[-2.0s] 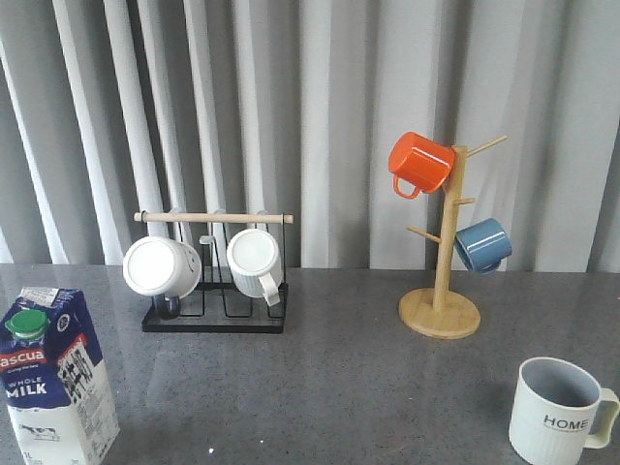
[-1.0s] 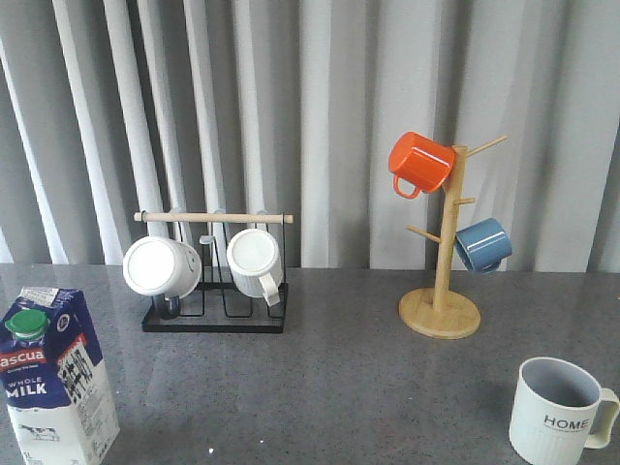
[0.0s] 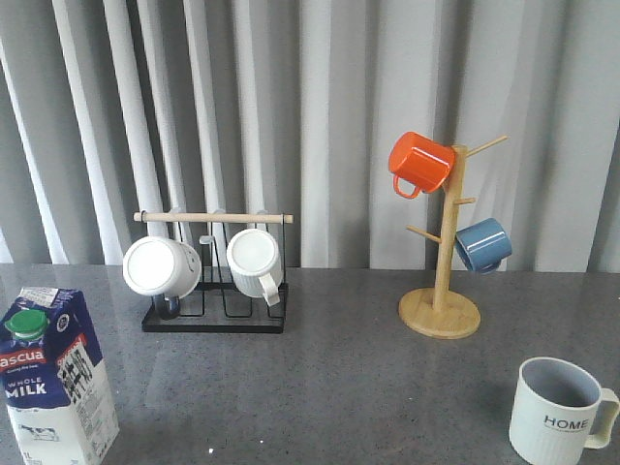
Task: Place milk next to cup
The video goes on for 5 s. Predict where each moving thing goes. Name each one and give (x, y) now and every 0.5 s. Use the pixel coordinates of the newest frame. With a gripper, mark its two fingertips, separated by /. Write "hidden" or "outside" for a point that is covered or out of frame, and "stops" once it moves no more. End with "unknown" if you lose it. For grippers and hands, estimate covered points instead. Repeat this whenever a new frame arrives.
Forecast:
white HOME mug: (561, 411) (561, 411) (561, 411) (561, 411) (561, 411) (561, 411) (561, 411) (561, 411) (562, 411) (563, 412) (519, 400)
robot's left gripper: outside outside outside outside/(8, 421) stops

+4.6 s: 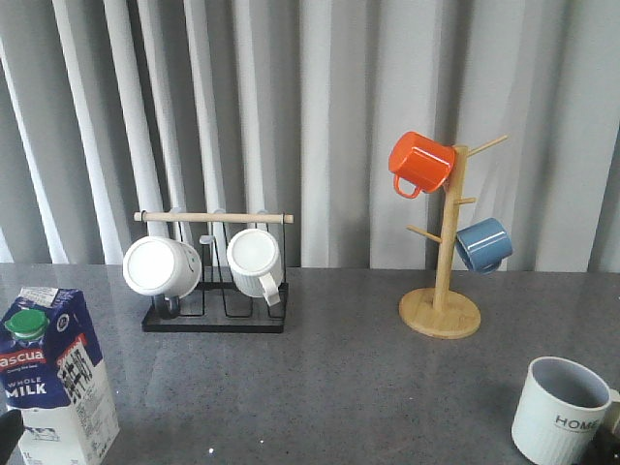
white HOME mug: (564, 412) (507, 397) (452, 389) (403, 404) (364, 416) (365, 419) stops
robot's right gripper: outside outside (494, 399)/(496, 399) (425, 419)/(428, 418) (425, 429)/(428, 429) (418, 434)/(433, 433) (427, 437)/(447, 432) (455, 422)/(476, 414) outside outside outside

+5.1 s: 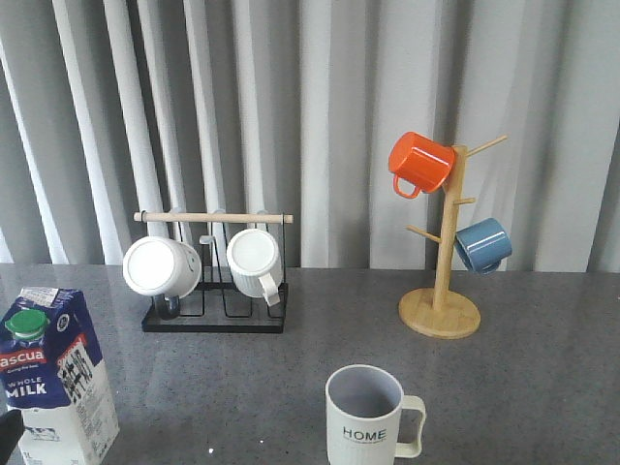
blue and white milk carton: (57, 381) (57, 381) (57, 381) (57, 381) (57, 381) (57, 381) (57, 381) (56, 377) (45, 361) (93, 343) (222, 341)
robot's left gripper: outside/(9, 421) outside/(9, 421) outside/(3, 396) outside/(19, 288) outside/(61, 312) (10, 336)/(77, 333) (26, 337)/(62, 338) (27, 339)/(61, 339) outside/(21, 291) (41, 296)/(82, 291) (218, 303)/(254, 301)

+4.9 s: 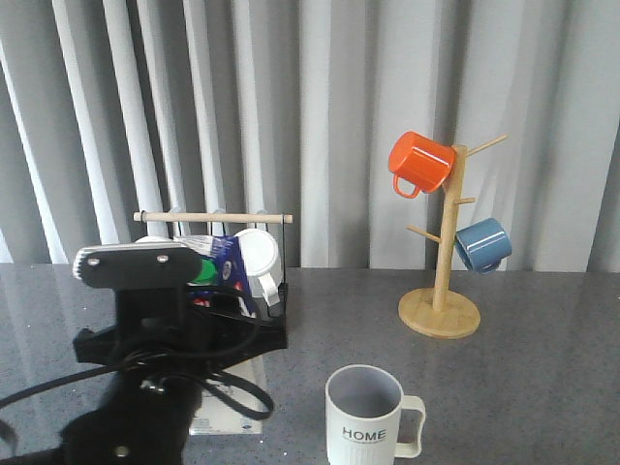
blue and white milk carton: (217, 335) (243, 361) (264, 382) stops
robot's left gripper: (192, 292)/(229, 290) (246, 340)/(281, 340) (244, 341)/(279, 339) (247, 340)/(281, 339) (248, 341)/(282, 340) (235, 361)/(301, 358) (223, 284)/(298, 281) (161, 168)/(164, 168) (210, 111)/(210, 111) (280, 159)/(280, 159) outside

